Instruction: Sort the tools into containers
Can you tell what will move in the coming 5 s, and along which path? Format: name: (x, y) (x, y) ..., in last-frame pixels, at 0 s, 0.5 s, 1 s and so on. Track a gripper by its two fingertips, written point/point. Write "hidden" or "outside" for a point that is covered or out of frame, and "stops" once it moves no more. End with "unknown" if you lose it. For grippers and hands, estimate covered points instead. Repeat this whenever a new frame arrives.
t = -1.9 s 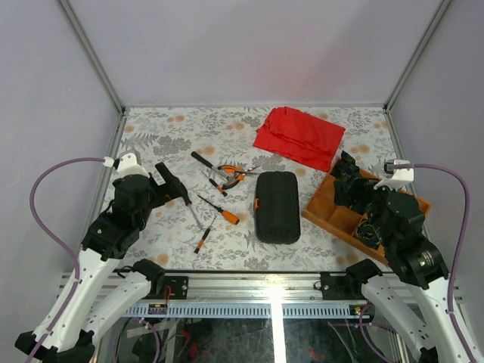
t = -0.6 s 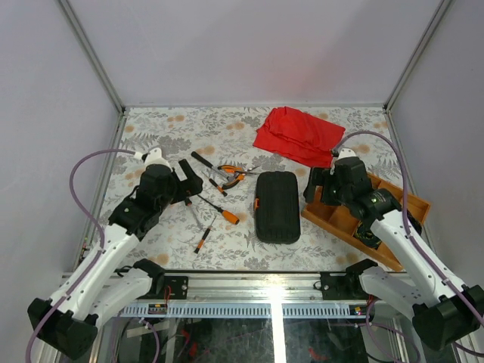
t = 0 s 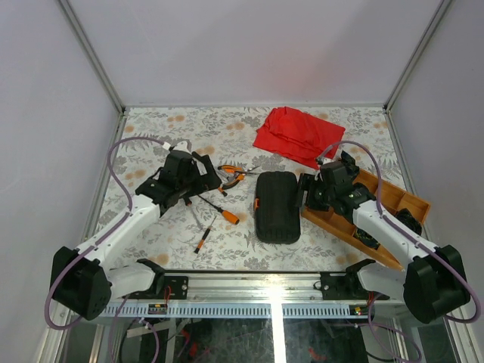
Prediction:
robot's left gripper: (195, 187)/(219, 180) (221, 190)/(244, 185) (232, 201)/(253, 197) (235, 205)/(253, 202) (239, 198)/(256, 195) (246, 202)/(254, 200) (251, 199)/(251, 199) (242, 201)/(242, 201) (236, 202)/(247, 199) (239, 197)/(246, 195) (219, 165)/(225, 163)

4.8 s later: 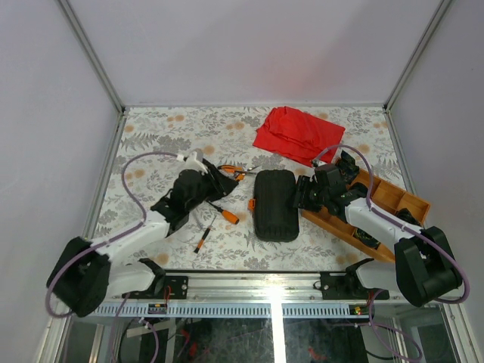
black tool case: (276, 206) (275, 205) (273, 201) (273, 198) (273, 198) (272, 198) (272, 198) (272, 197) (272, 197) (266, 197) (264, 197)
robot's left gripper: (230, 184)/(237, 181) (201, 164)/(215, 159) (213, 194)/(231, 187) (229, 202)/(241, 196) (239, 197)/(246, 193) (243, 195)/(247, 191) (245, 195)/(248, 192) (247, 193)/(249, 191) (246, 191)/(247, 190) (243, 186)/(243, 186) (243, 178)/(243, 178)
robot's right gripper: (288, 203)/(297, 205) (287, 202)/(297, 204) (285, 198)/(295, 199) (284, 194)/(293, 194) (283, 195)/(293, 194) (283, 194)/(292, 194) (283, 194)/(292, 194) (283, 194)/(292, 194) (283, 194)/(292, 194) (285, 194)/(300, 193) (297, 190)/(316, 190)

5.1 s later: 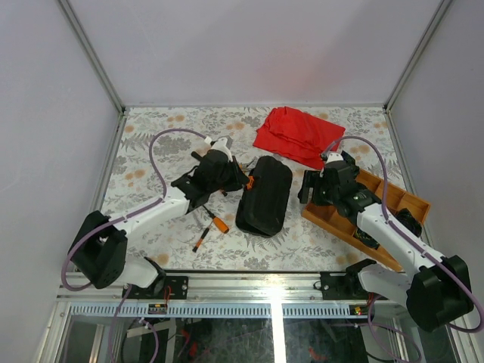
black tool case: (265, 197) (277, 206) (270, 205) (274, 206) stops
orange-handled screwdriver: (213, 216) (222, 210) (217, 210) (215, 209) stops
robot's left gripper: (248, 179)/(248, 179) (268, 189)/(269, 189) (286, 183)/(288, 183) (291, 192)/(299, 193) (274, 190)/(286, 192) (222, 196)/(238, 195) (217, 201)/(233, 201) (217, 200)/(234, 200) (220, 199)/(236, 200) (228, 197)/(243, 197) (234, 198)/(242, 198)
robot's right gripper: (300, 195)/(318, 195) (301, 202)/(314, 203) (294, 203)/(307, 206) (312, 199)/(329, 203) (328, 201)/(347, 207) (328, 198)/(348, 205) (322, 199)/(342, 204) stops

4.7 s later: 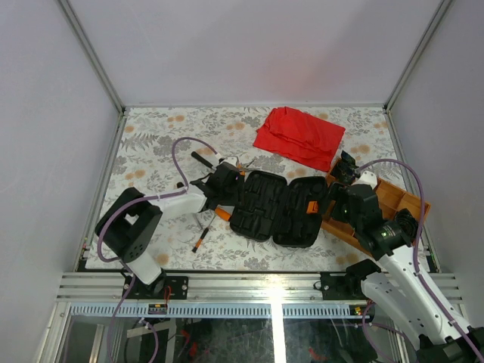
black tool case: (278, 209) (272, 208) (266, 208) (260, 209) (255, 210) (254, 210) (253, 210) (252, 210) stops
black-handled hammer: (213, 167) (212, 168) (208, 165) (204, 162) stops
orange-handled screwdriver: (215, 209) (210, 210) (209, 210) (207, 209) (201, 210) stops
robot's left gripper: (231, 198)/(243, 198) (231, 199)/(235, 199) (222, 204)/(226, 204) (217, 206)/(221, 205) (212, 210)/(215, 209) (208, 212)/(212, 210) stops
robot's right gripper: (319, 201)/(338, 206) (319, 201)/(339, 206) (318, 200)/(338, 205) (311, 201)/(331, 205) (295, 202)/(316, 202) (283, 207)/(306, 202) (280, 206)/(300, 198) (286, 202)/(304, 195) (294, 197)/(311, 191) (292, 200)/(310, 196) (293, 200)/(313, 196)

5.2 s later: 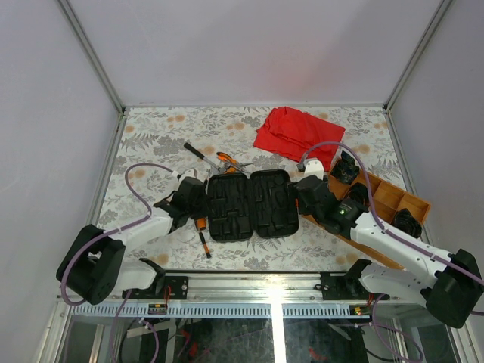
orange-handled screwdriver: (199, 209) (199, 209) (199, 209) (199, 209) (199, 209) (199, 209) (200, 208) (199, 199) (200, 197) (199, 202) (203, 205)
robot's left gripper: (211, 209)/(214, 208) (215, 212)/(218, 211) (200, 209)/(210, 205) (192, 213)/(202, 208) (194, 214)/(202, 211) (196, 217)/(203, 214) (198, 216)/(203, 214) (197, 205)/(202, 204) (198, 205)/(204, 203) (195, 210)/(201, 208) (187, 210)/(199, 206)

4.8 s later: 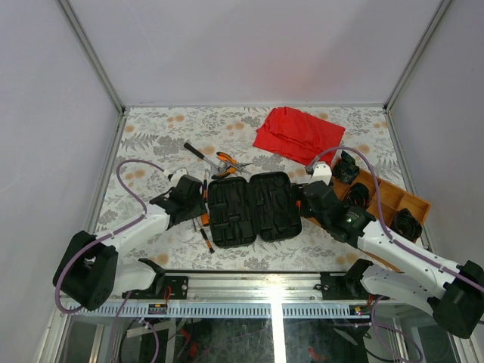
black-handled bit driver: (188, 206) (188, 206) (188, 206) (188, 203) (190, 201) (210, 204) (240, 215) (252, 221) (264, 227) (272, 227) (290, 219)
robot's left gripper: (192, 211)/(202, 208) (184, 207)/(195, 202) (181, 205)/(192, 200) (186, 199)/(189, 197) (183, 189)/(187, 188) (209, 193)/(212, 192) (244, 207)/(247, 207) (265, 214)/(268, 214) (271, 221)/(274, 222) (271, 218)/(276, 219) (234, 201)/(247, 201)
robot's right gripper: (289, 201)/(311, 199) (290, 202)/(312, 200) (291, 206)/(312, 203) (290, 206)/(312, 204) (296, 199)/(319, 199) (286, 200)/(307, 199) (282, 199)/(296, 199) (271, 202)/(280, 204) (267, 206)/(275, 209) (271, 206)/(274, 207) (292, 199)/(298, 200)

